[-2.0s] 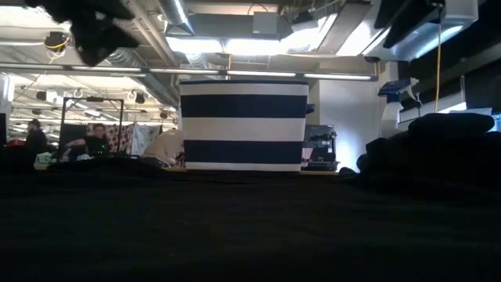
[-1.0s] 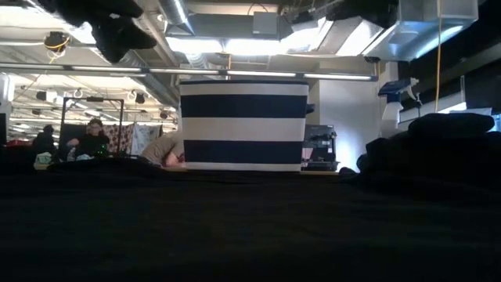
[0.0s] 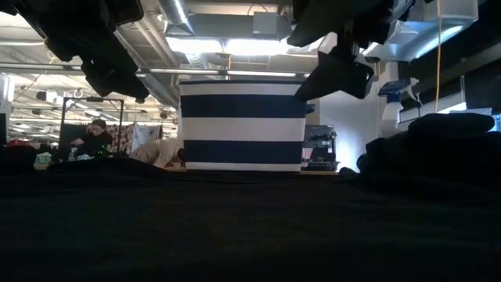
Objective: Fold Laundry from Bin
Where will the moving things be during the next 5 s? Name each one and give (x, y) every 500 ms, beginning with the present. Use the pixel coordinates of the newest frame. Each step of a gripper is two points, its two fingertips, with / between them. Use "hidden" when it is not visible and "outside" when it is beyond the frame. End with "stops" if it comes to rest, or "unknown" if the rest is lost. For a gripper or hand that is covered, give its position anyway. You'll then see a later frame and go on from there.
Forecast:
robot's left gripper: (145, 93)/(132, 71) (141, 86)/(126, 60) (140, 85)/(123, 59) (140, 85)/(123, 59) (140, 85)/(124, 59) (140, 86)/(124, 59) (141, 83)/(125, 55) (140, 80)/(123, 51) (145, 41)/(124, 2) outside outside
robot's right gripper: (288, 42)/(295, 91) (281, 26)/(288, 81) (280, 25)/(288, 80) (280, 25)/(288, 80) (280, 25)/(288, 80) (280, 24)/(288, 80) (278, 21)/(286, 77) (278, 21)/(286, 77) outside/(278, 55) outside outside

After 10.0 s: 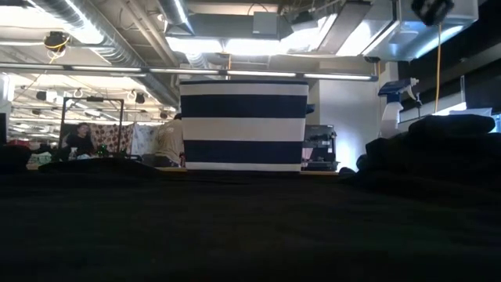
robot's left gripper: outside outside (144, 8)/outside (136, 54)/(131, 47) stops
robot's right gripper: outside outside outside outside (400, 61)/(399, 63) stops

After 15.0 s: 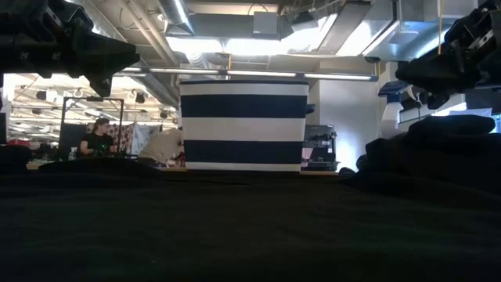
robot's left gripper: (137, 54)/(133, 48) (139, 57)/(135, 51) (139, 57)/(136, 51) (138, 55)/(137, 55) (138, 56)/(138, 56) (140, 59)/(140, 59) (142, 62)/(142, 62) (140, 56)/(140, 56) (139, 52)/(139, 52) (137, 49)/(137, 49) (144, 61)/(144, 61)
robot's right gripper: (394, 67)/(393, 68) (394, 67)/(393, 68) (394, 64)/(393, 66) (394, 64)/(394, 64) (395, 51)/(395, 51) (403, 6)/(403, 6) outside (369, 9)/(369, 9) (352, 8)/(352, 8) (347, 21)/(347, 21) (333, 71)/(333, 71)

